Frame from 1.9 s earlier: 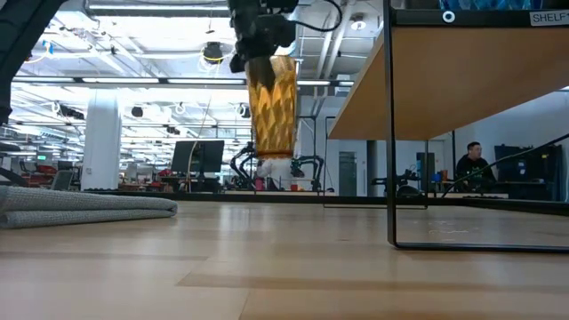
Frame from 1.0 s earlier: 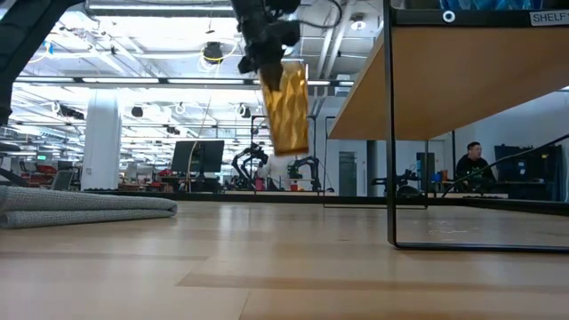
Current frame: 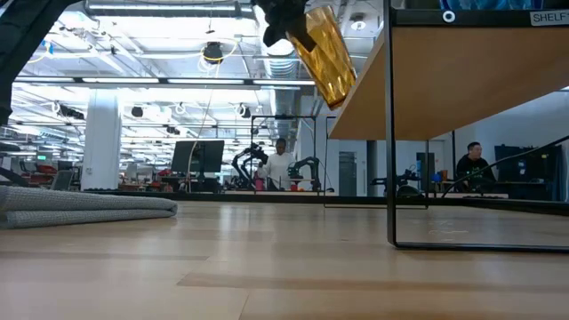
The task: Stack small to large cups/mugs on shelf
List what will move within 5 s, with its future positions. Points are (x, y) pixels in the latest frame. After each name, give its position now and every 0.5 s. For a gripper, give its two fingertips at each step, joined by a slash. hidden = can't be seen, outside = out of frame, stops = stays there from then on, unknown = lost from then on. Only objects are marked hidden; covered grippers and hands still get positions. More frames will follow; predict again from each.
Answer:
amber textured plastic cup: (324, 58) (330, 62) (332, 66) (318, 72) (289, 103) (295, 125) (301, 148) (305, 158) stops
robot's left gripper: (311, 49)/(311, 49) (318, 55)/(318, 55) (323, 55)/(323, 55) (296, 61)/(296, 61) (279, 97)/(279, 97) (295, 124)/(295, 124) (295, 135)/(295, 135) (298, 142)/(299, 141) (290, 143)/(292, 143) (287, 138)/(294, 134) (276, 90)/(284, 88)

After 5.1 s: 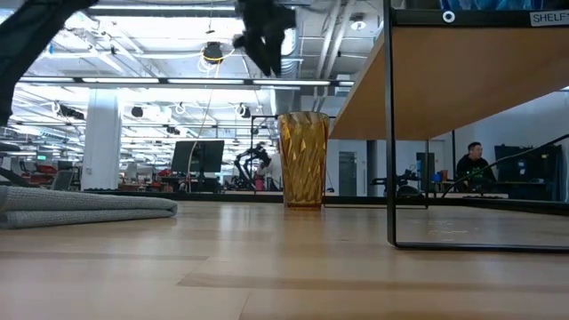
amber textured plastic cup: (303, 159) (303, 159) (303, 159) (303, 159) (303, 159) (303, 159) (303, 159) (303, 159) (304, 158) (305, 158) (301, 125)
robot's left gripper: (271, 79)/(278, 78) (248, 20)/(257, 16) (200, 22)/(209, 15) (180, 37)/(188, 32) (178, 46)/(186, 42) (173, 59)/(181, 55) (171, 63)/(179, 59) stops
robot's right gripper: (447, 86)/(453, 97) (441, 56)/(447, 68) outside/(421, 15) outside/(366, 11) (325, 23)/(327, 36) (300, 71)/(302, 80) (294, 105)/(298, 110) (299, 130)/(303, 134) (299, 138)/(303, 141) (303, 140)/(303, 140) (302, 110)/(302, 111)

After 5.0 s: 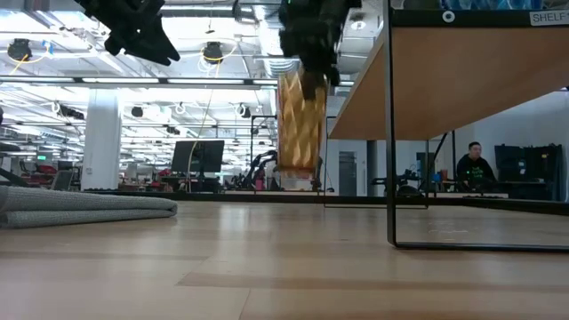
amber textured plastic cup: (300, 122) (315, 58) (340, 26) (368, 22) (391, 23) (394, 38) (396, 53) (397, 62) (397, 67) stops
robot's right gripper: (302, 106)/(303, 107) (324, 49)/(324, 49) (360, 16)/(360, 16) (375, 41)/(375, 41) (408, 43)/(409, 44) (414, 58)/(414, 58) (413, 56)/(415, 57) (412, 55)/(416, 59) (410, 52)/(418, 61) (408, 49)/(419, 60) (407, 47)/(417, 58)

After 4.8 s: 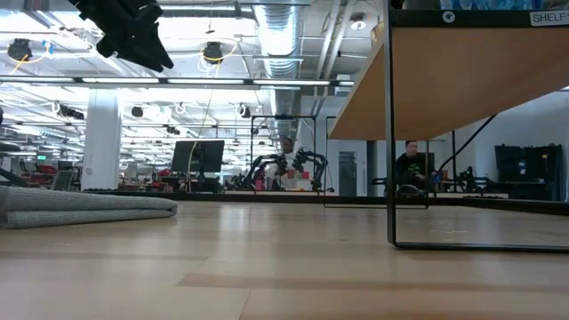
robot's left gripper: (163, 71)/(172, 68) (163, 71)/(172, 68) (174, 58)/(182, 53) (186, 30)/(195, 22) (213, 34)/(222, 28) (180, 58)/(188, 50) (150, 73)/(159, 66) (144, 88)/(152, 82) (139, 111)/(148, 107) stops
robot's right gripper: (409, 50)/(419, 61) (402, 31)/(412, 42) outside outside outside (508, 25)/(519, 31) (486, 45)/(497, 52) (486, 44)/(498, 50) (473, 62)/(484, 69) (453, 85)/(464, 93) (446, 108)/(457, 116)

